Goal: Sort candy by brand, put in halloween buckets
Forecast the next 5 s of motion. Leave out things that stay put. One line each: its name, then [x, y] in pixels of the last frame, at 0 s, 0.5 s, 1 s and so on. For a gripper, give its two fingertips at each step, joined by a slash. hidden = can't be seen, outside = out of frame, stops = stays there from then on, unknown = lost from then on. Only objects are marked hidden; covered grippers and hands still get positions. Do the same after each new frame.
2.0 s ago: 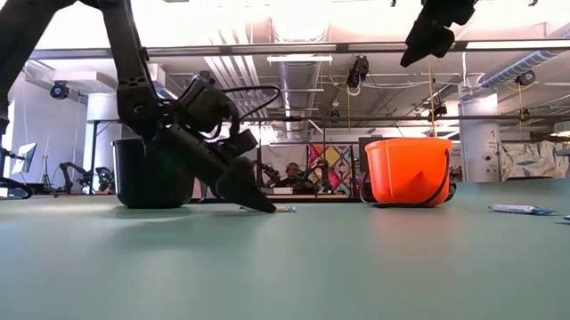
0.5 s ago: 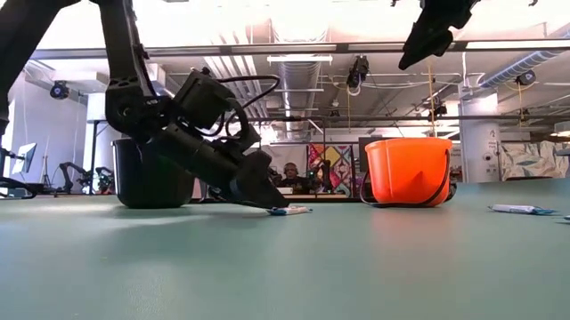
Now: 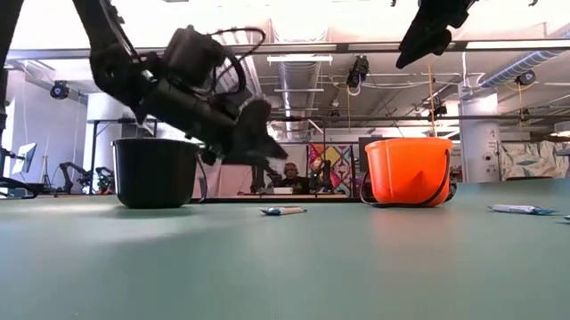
white Hershey's candy bar: [283, 211] [284, 211] [284, 211] [277, 190] [265, 155] hidden hidden hidden hidden hidden hidden
white Hershey's candy bar: [521, 210] [521, 210] [521, 210] [521, 210] [521, 210] [521, 210] [521, 210] [521, 210] [525, 211] [503, 211] [430, 213]
robot's left gripper: [269, 162]/[285, 156] [278, 190]/[301, 188] [269, 224]/[291, 223] [268, 228]/[281, 231] [267, 192]/[273, 193] [174, 113]/[180, 114] [143, 154]/[154, 156] [167, 110]/[186, 106] [196, 24]/outside [178, 24]/outside [197, 50]/[198, 14]
robot's right gripper: [400, 51]/[398, 64] [389, 46]/[388, 58] [390, 46]/[388, 59] [389, 45]/[388, 59] [390, 42]/[389, 56] [389, 42]/[388, 56] [418, 84]/[418, 99] [499, 173]/[515, 175] [484, 208]/[503, 206] [502, 215]/[524, 209] [381, 141]/[394, 166]

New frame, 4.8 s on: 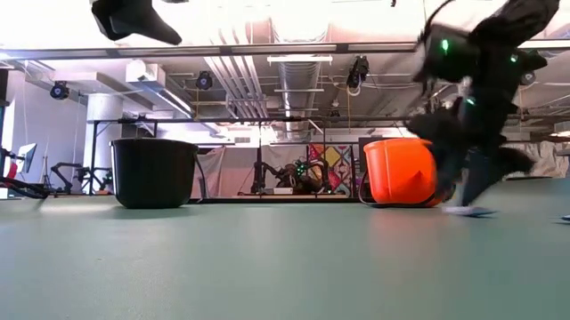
white Hershey's candy bar: [468, 212] [373, 215] [354, 216] [354, 216] [351, 216] [347, 215] [282, 165] [217, 116] [157, 135] [143, 132] hidden
robot's left gripper: [181, 42]/[184, 6] [248, 80]/[240, 49] [325, 147]/[311, 142] [361, 200]/[349, 205] [344, 238]/[338, 241] [318, 244]/[322, 248] [309, 201]/[313, 200] [221, 93]/[224, 92] [148, 128]/[154, 128] [136, 130]/[152, 131] [145, 82]/[166, 70]
robot's right gripper: [440, 200]/[462, 207] [403, 66]/[405, 102] [465, 26]/[461, 64] [476, 38]/[470, 72] [480, 26]/[474, 60] outside/[456, 28] outside/[439, 31] [417, 3]/[419, 32] [404, 40]/[408, 65] [504, 110]/[505, 129] outside

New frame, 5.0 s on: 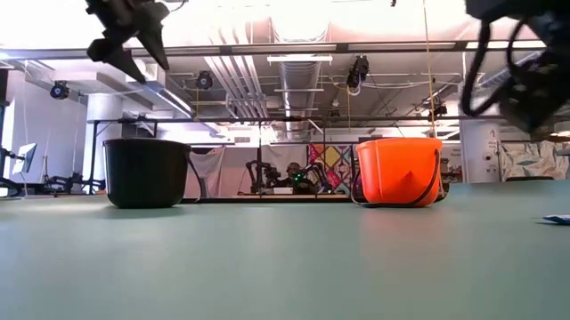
white Hershey's candy bar: hidden hidden hidden [466, 225] [465, 225] [464, 225] [459, 224] [441, 221] [443, 221] [456, 222] [468, 222]
white Hershey's candy bar: hidden hidden hidden hidden hidden hidden hidden [373, 220] [372, 221] [380, 221] [388, 221]
robot's left gripper: [145, 82]/[166, 70] [142, 83]/[162, 69] [144, 80]/[163, 63] [139, 59]/[156, 36] [184, 5]/outside outside outside [242, 37]/[247, 13] [318, 121]/[306, 110] [377, 213]/[362, 220] [380, 253]/[366, 260]
robot's right gripper: outside outside outside [508, 134]/[505, 147] outside outside [568, 250]/[560, 247] [387, 166]/[386, 166] [485, 2]/[482, 8] outside outside

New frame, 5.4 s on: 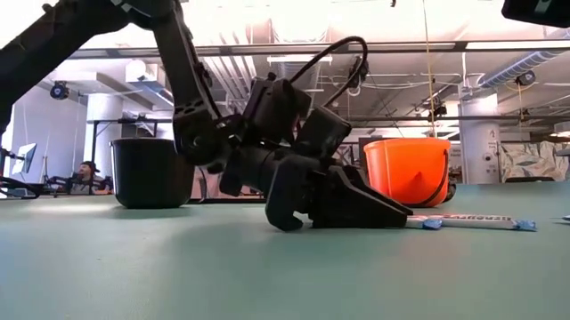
white Hershey's candy bar: [395, 221] [395, 201] [344, 130] [273, 70] hidden hidden hidden hidden hidden hidden hidden
robot's left gripper: [397, 254]/[389, 262] [396, 242]/[393, 246] [358, 109]/[358, 106] [222, 79]/[224, 77] [165, 122]/[170, 122] [156, 147]/[162, 148] [145, 149]/[152, 151] [139, 135]/[153, 137] [175, 89]/[184, 77] [215, 89]/[219, 73] [225, 146]/[234, 135]
robot's right gripper: outside outside outside outside [353, 62]/[353, 64] [358, 113]/[357, 114] [381, 143]/[380, 143] [383, 143]/[382, 144] [405, 162]/[404, 162] [418, 163]/[417, 164] [440, 167]/[438, 167]

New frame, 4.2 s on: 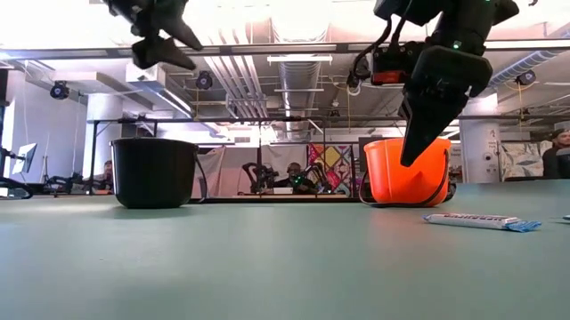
white Hershey's candy bar: [482, 222] [482, 222] [482, 222] [482, 222] [469, 222] [385, 218] [351, 217] stops
robot's left gripper: [195, 68]/[201, 53] [220, 113]/[225, 100] [220, 163]/[231, 151] [182, 208]/[193, 198] [147, 228]/[153, 224] [190, 163]/[192, 154] [297, 129]/[281, 116] [373, 153]/[355, 146] [365, 177]/[348, 183] [355, 239]/[335, 247] [349, 248]/[342, 251]
robot's right gripper: [405, 162]/[405, 162] [429, 166]/[428, 167] [440, 155]/[438, 156] [460, 172]/[457, 173] [462, 217]/[459, 217] [335, 162]/[332, 161] [375, 56]/[374, 58] outside [509, 41]/[510, 46] [520, 62]/[521, 67] [471, 68]/[472, 72]

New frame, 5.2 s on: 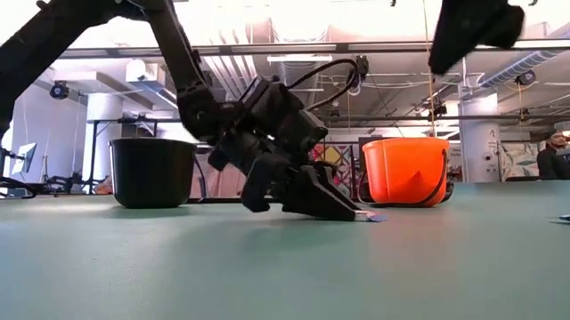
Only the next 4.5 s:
white Hershey's candy bar: [346, 214] [307, 212] [268, 209] [236, 207] [236, 207] [244, 207] [250, 207] [243, 191] [230, 130] [176, 115]
robot's left gripper: [347, 225]/[343, 227] [287, 134]/[286, 132] [219, 106]/[219, 106] [242, 154]/[244, 152] [239, 199]/[238, 199] [249, 218]/[250, 220] [259, 221]/[261, 222] [261, 193]/[263, 191] [250, 120]/[253, 116] [174, 130]/[179, 129]
robot's right gripper: [440, 66]/[441, 70] [410, 54]/[411, 56] [391, 70]/[392, 71] [397, 35]/[397, 36] [400, 28]/[400, 30] [400, 33]/[401, 34] [401, 29]/[401, 31] stops

